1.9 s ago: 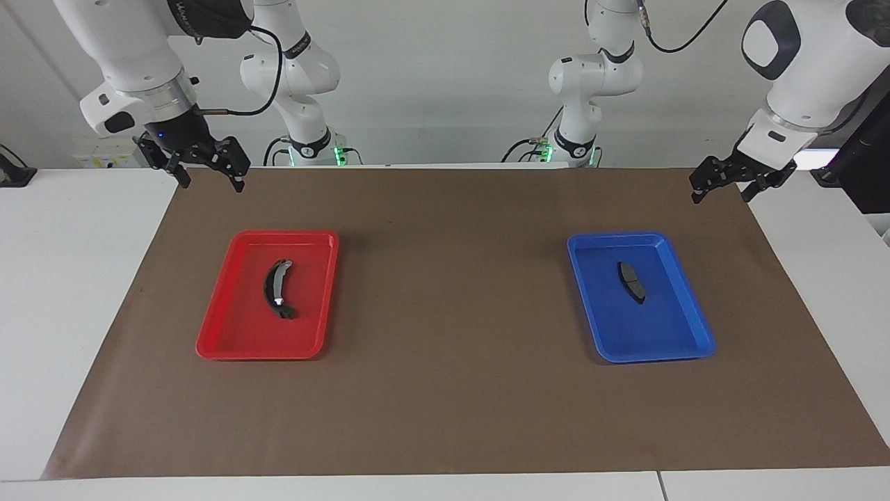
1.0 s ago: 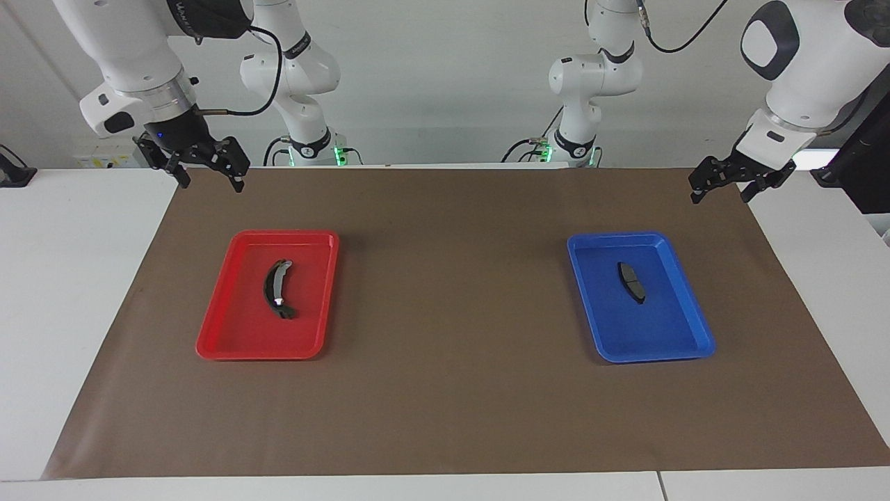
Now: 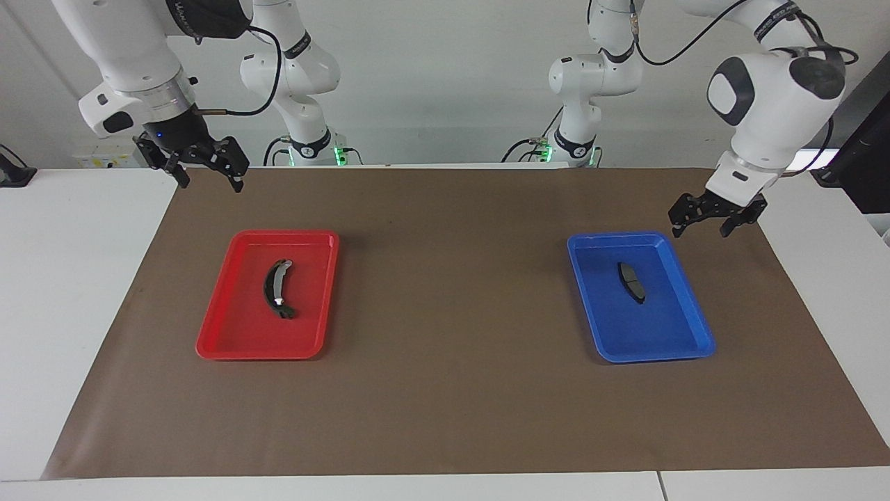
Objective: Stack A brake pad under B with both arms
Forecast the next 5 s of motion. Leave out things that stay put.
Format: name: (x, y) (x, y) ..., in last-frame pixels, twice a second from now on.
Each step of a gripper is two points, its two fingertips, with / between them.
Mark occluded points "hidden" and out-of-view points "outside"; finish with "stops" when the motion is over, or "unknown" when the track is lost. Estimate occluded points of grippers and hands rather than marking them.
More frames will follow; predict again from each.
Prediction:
small dark brake pad: (631, 281) (631, 281) (631, 281) (633, 280) (618, 278) (552, 277) (485, 279) (477, 283) stops
robot's left gripper: (679, 233)/(723, 232) (621, 270)/(656, 266) (618, 278)/(646, 274) (622, 279)/(636, 277) (623, 272)/(638, 270) (535, 268)/(551, 267) (473, 276)/(487, 276) (462, 274)/(494, 275) (538, 255)/(577, 255) (638, 229)/(681, 228) (678, 198)/(724, 196)
robot's right gripper: (186, 184)/(236, 188) (186, 184)/(236, 188) (186, 184)/(236, 188) (186, 184)/(236, 188) (186, 184)/(236, 188) (186, 184)/(236, 188) (184, 184)/(234, 189) (182, 197)/(231, 201) (212, 269)/(257, 267) (239, 290)/(279, 286) (252, 298)/(289, 292)

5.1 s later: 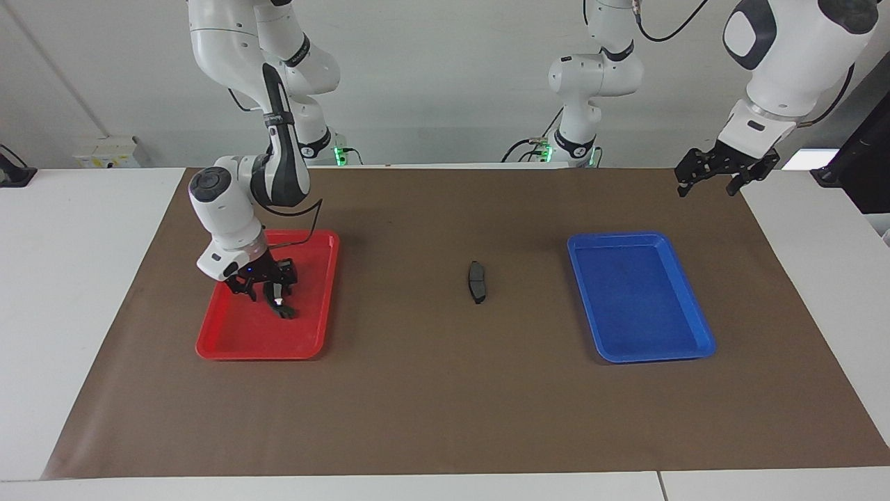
curved black and grey brake shoe: (278, 288) (277, 288) (315, 287) (406, 284) (466, 278) (469, 277) stops
robot's left gripper: (686, 191)/(732, 190) (712, 181)/(757, 178) (710, 186)/(756, 183) stops
robot's right gripper: (255, 298)/(288, 292) (264, 295)/(282, 292) (309, 288)/(327, 286) (399, 286)/(417, 286) (446, 283)/(463, 281) (452, 283)/(469, 281) (456, 285)/(472, 283) (457, 285)/(475, 283) (447, 284)/(484, 280) (350, 284)/(393, 290) (239, 255)/(284, 266)

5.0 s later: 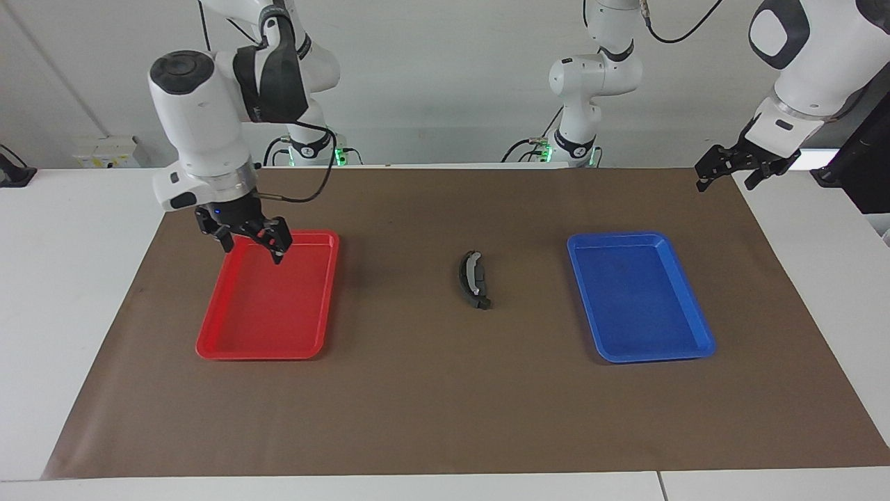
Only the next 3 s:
robot's right gripper: (231, 250)/(276, 261) (190, 201)/(236, 212) (190, 180)/(238, 187) stops

